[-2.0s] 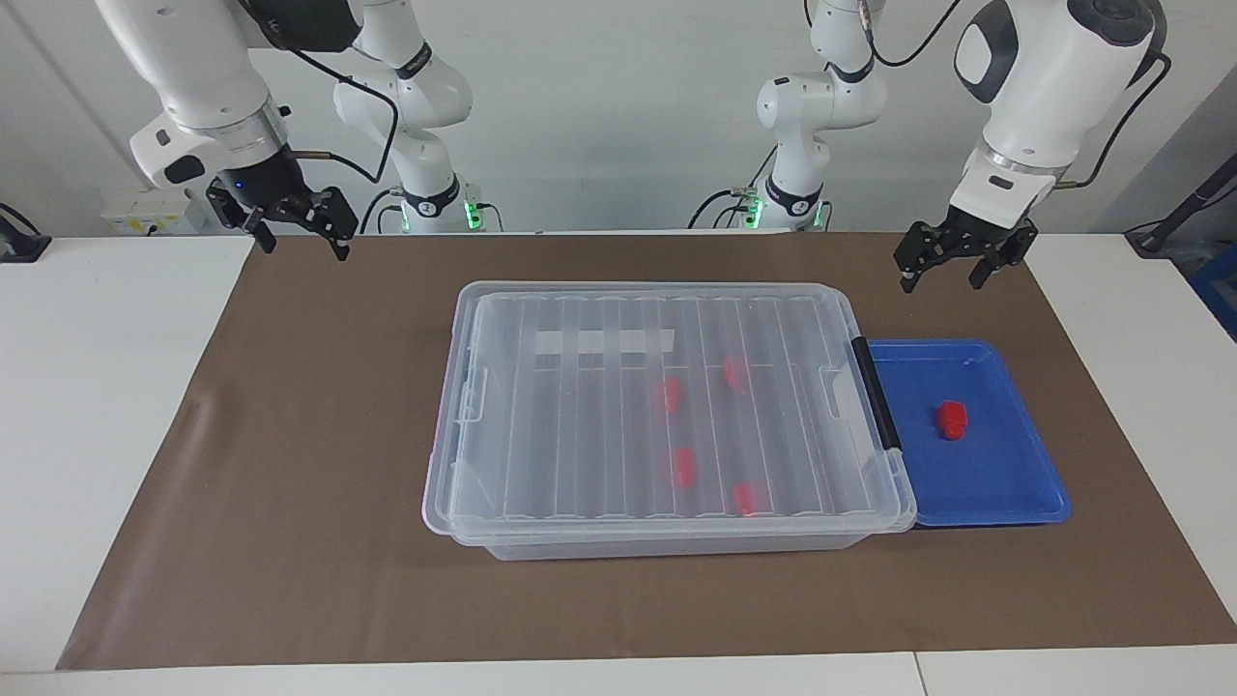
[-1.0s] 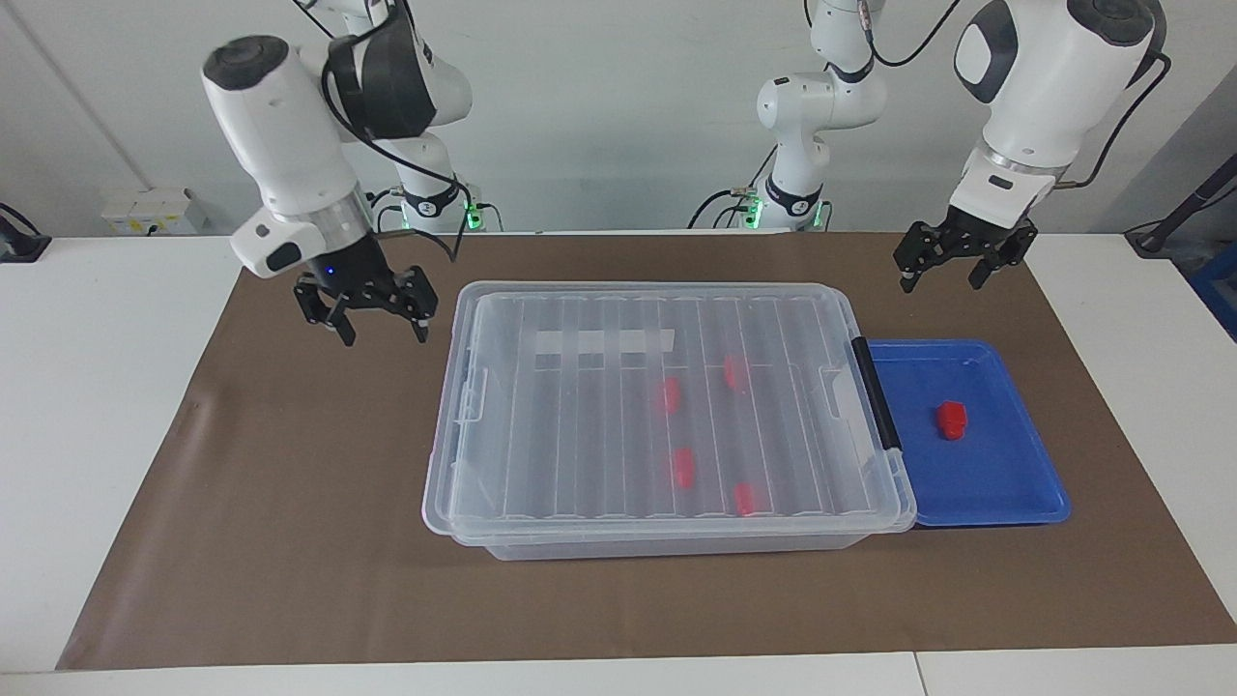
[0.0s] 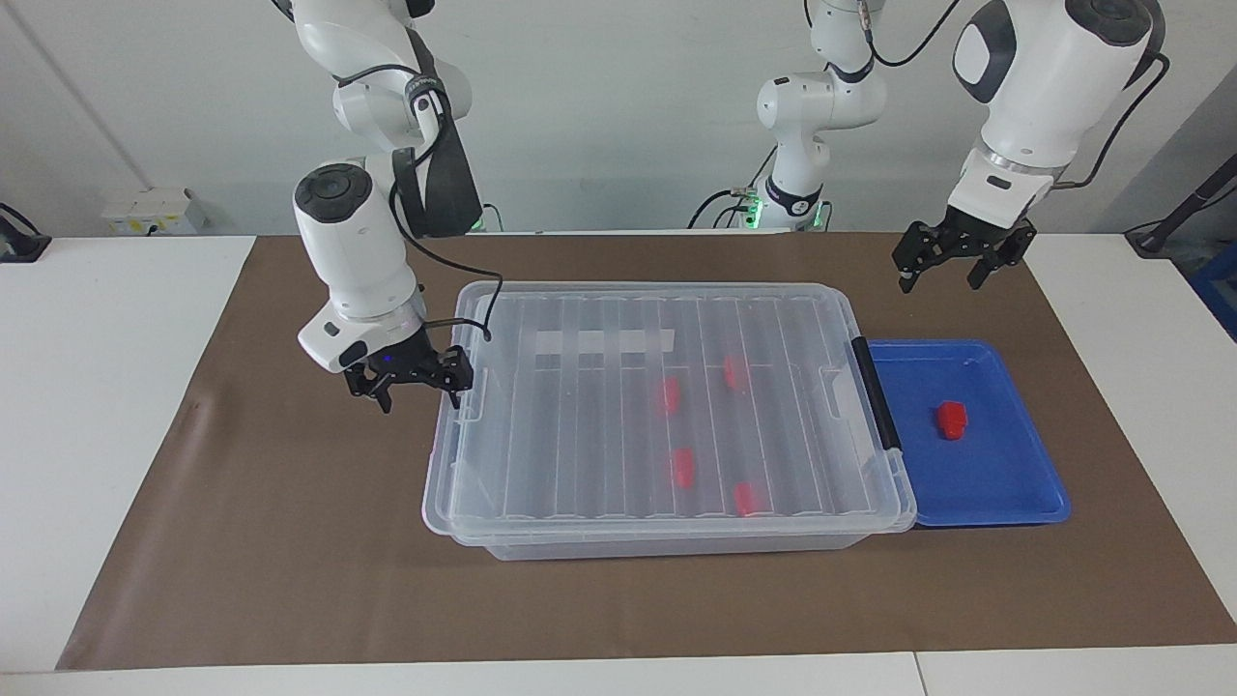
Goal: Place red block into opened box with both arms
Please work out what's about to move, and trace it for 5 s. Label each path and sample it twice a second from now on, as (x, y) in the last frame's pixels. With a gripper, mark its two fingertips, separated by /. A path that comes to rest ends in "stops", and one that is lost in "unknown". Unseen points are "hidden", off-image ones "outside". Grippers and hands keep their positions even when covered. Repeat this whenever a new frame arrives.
clear plastic box lid: (663, 406) (631, 406) (595, 406) (567, 406) (543, 406) (523, 406) (511, 406) stops
red block: (951, 420) (951, 420) (951, 420) (951, 420) (951, 420) (951, 420) (951, 420) (951, 419) (967, 412) (965, 388) (898, 384)
robot's left gripper: (910, 287)/(973, 283) (924, 290)/(987, 284) (939, 302)/(1000, 295) (948, 346)/(1003, 339) (935, 384)/(988, 378) (939, 404)/(990, 400) (929, 416)/(979, 414) (929, 420)/(960, 419) (950, 412)/(968, 411) (951, 383)/(970, 381) (884, 371)/(902, 364)
robot's right gripper: (391, 407)/(455, 404) (361, 406)/(427, 405) (329, 401)/(395, 404) (301, 393)/(367, 399) (278, 382)/(344, 391) (259, 375)/(326, 386) (241, 366)/(308, 379) (245, 356)/(313, 368) (244, 270)/(313, 279) (256, 254)/(323, 262) (258, 254)/(325, 262)

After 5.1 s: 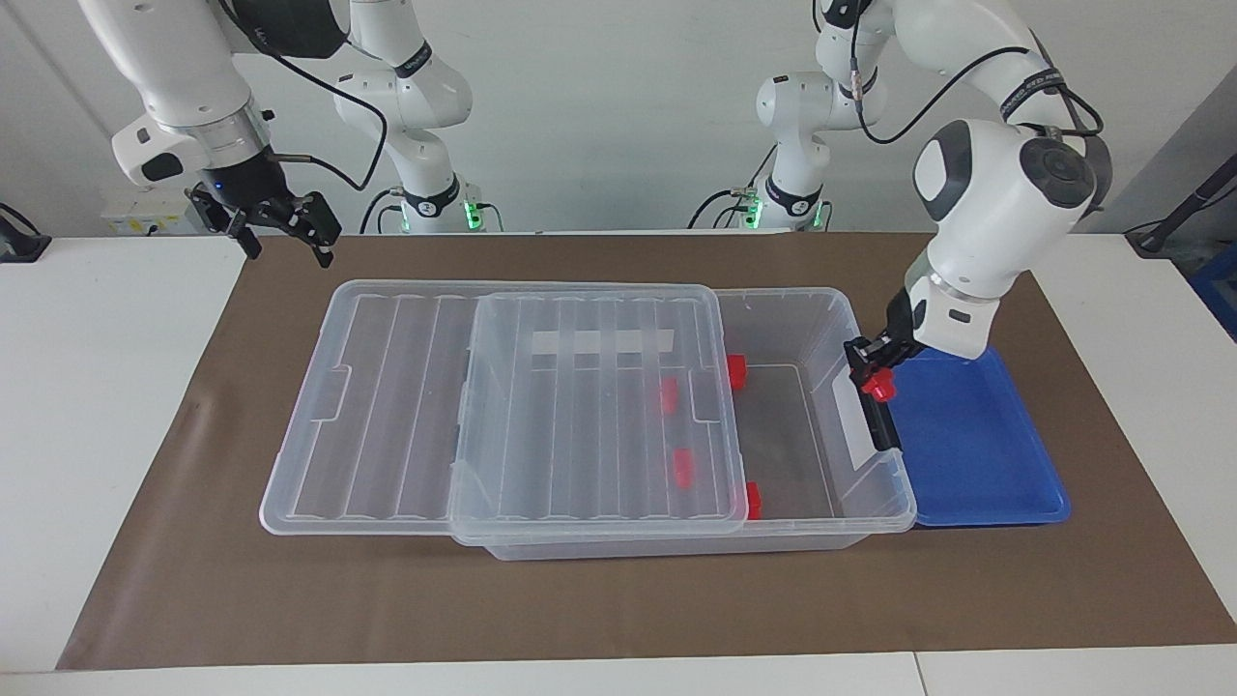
red block: (879, 383) (825, 409) (778, 434) (775, 448) stops
robot's left gripper: (861, 380)/(878, 373) (806, 409)/(823, 403) (761, 434)/(778, 428) (761, 449)/(778, 443) (754, 448)/(792, 435) (766, 423)/(814, 404) (809, 369)/(858, 345) (870, 305)/(924, 282) (918, 287)/(978, 270) (931, 283)/(995, 273) (933, 283)/(997, 273)
robot's right gripper: (258, 254)/(325, 262) (258, 254)/(325, 262) (258, 254)/(325, 262) (258, 254)/(325, 262) (258, 254)/(325, 262) (258, 254)/(325, 262) (258, 254)/(325, 263) (271, 267)/(305, 270) (242, 321)/(243, 321) (252, 392)/(252, 392) (305, 418)/(305, 418)

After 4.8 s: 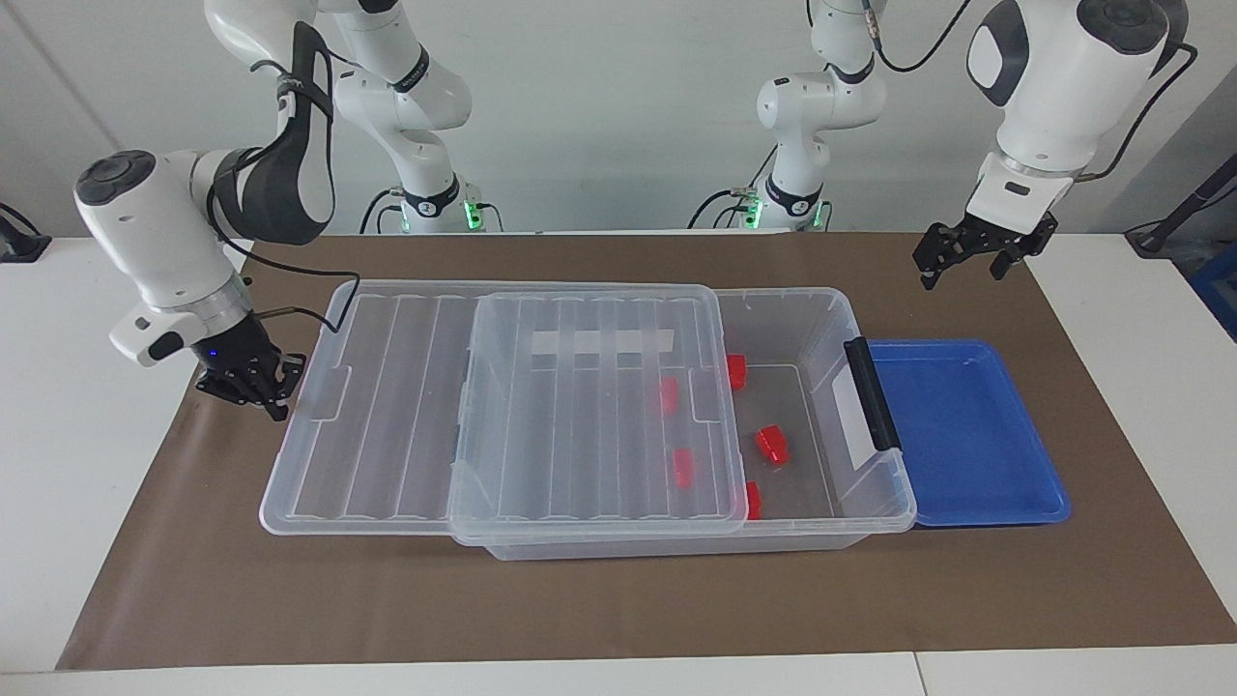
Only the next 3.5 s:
clear plastic box lid: (510, 406) (567, 406) (614, 406) (646, 406) (663, 406) stops
robot's right gripper: (279, 414)/(280, 414) (341, 420)/(342, 420) (389, 417)/(390, 417) (429, 412)/(430, 412) (437, 411)/(438, 411) (344, 397)/(395, 391) (264, 280)/(336, 283) (263, 262)/(333, 265)

